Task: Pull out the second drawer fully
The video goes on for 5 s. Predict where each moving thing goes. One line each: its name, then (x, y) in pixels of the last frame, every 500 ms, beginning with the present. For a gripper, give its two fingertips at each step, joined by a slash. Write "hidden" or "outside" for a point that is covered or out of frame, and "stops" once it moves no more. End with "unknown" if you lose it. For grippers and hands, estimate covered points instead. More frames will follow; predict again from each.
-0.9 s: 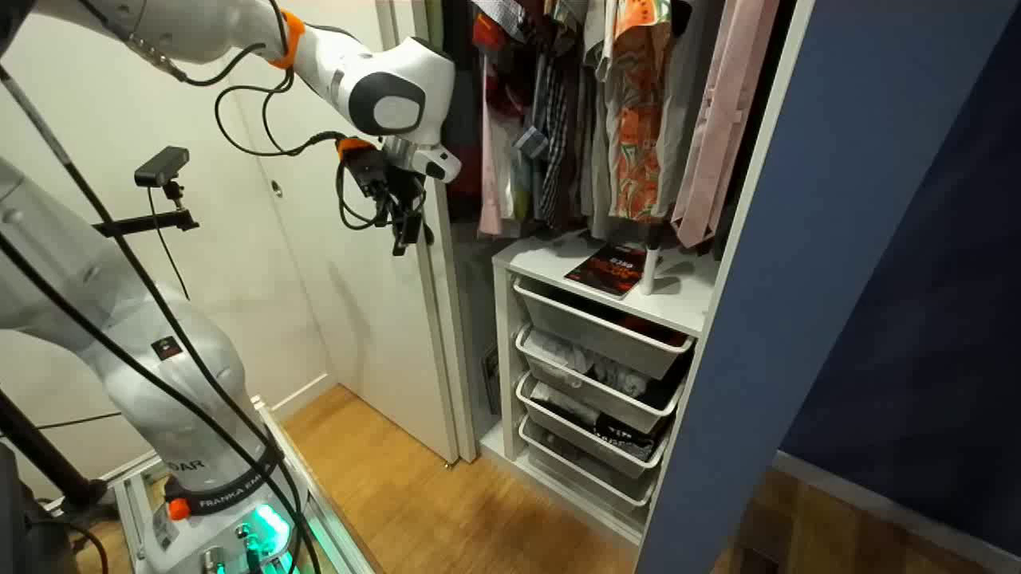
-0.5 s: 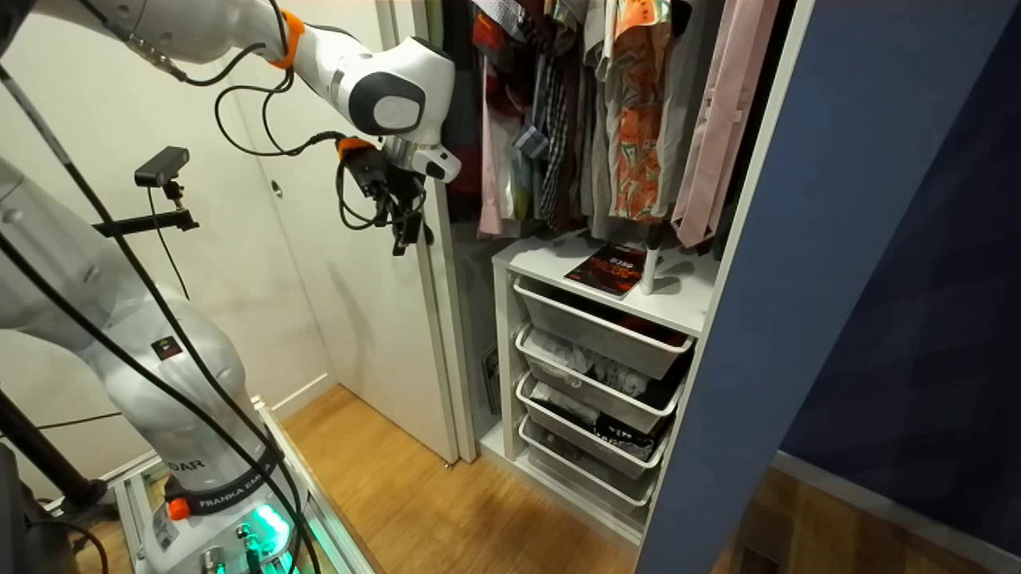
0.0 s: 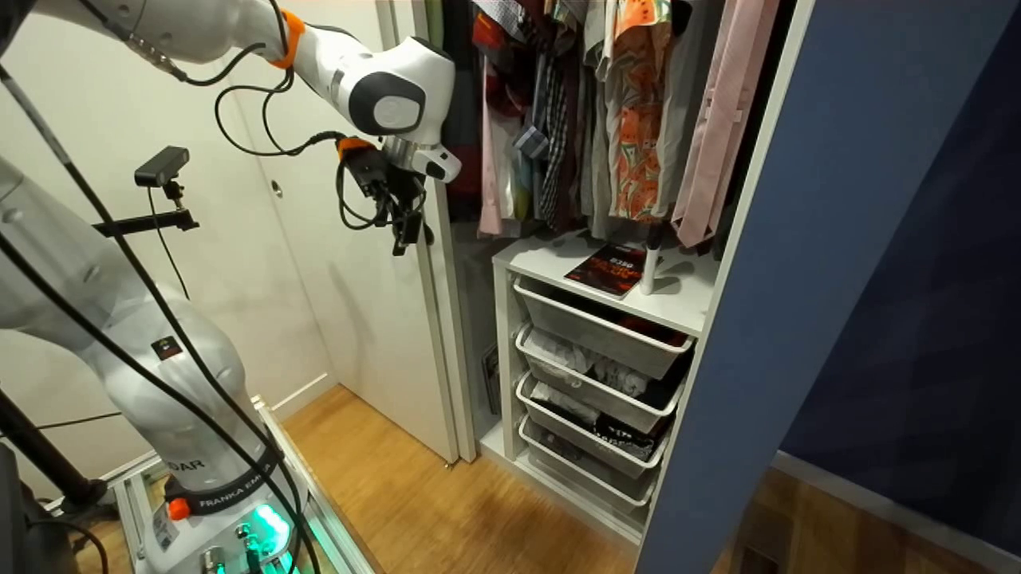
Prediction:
gripper: (399, 254)/(382, 228) (426, 266)/(416, 236) (476, 306)/(476, 274) (511, 339)/(517, 305) (540, 366)/(551, 331) (555, 379)/(568, 345) (555, 379)/(567, 345) (551, 399)/(564, 367) (570, 411)/(585, 380) (582, 414)/(597, 383) (583, 418)/(598, 388)

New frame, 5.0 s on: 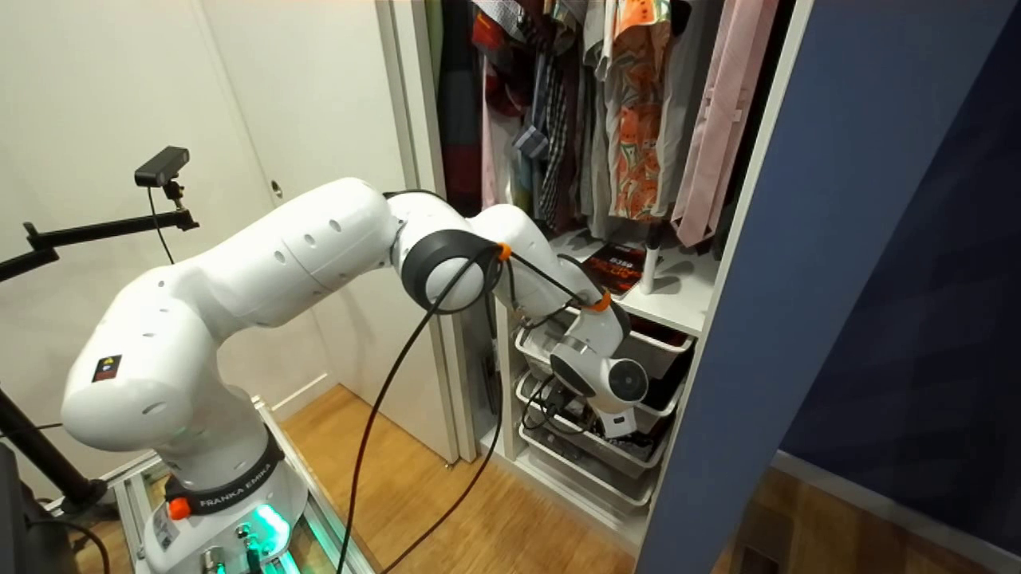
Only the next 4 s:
white basket drawer with clothes: (600, 368) (592, 377) (585, 386) (576, 399) (566, 413) (557, 427) stops
gripper: (583, 418)/(598, 388) (579, 423)/(596, 394) (571, 458)/(585, 427) (561, 482)/(571, 449) (548, 502)/(556, 469) (533, 527)/(538, 493) (548, 485)/(547, 448) (565, 436)/(551, 399) (569, 408)/(543, 372)

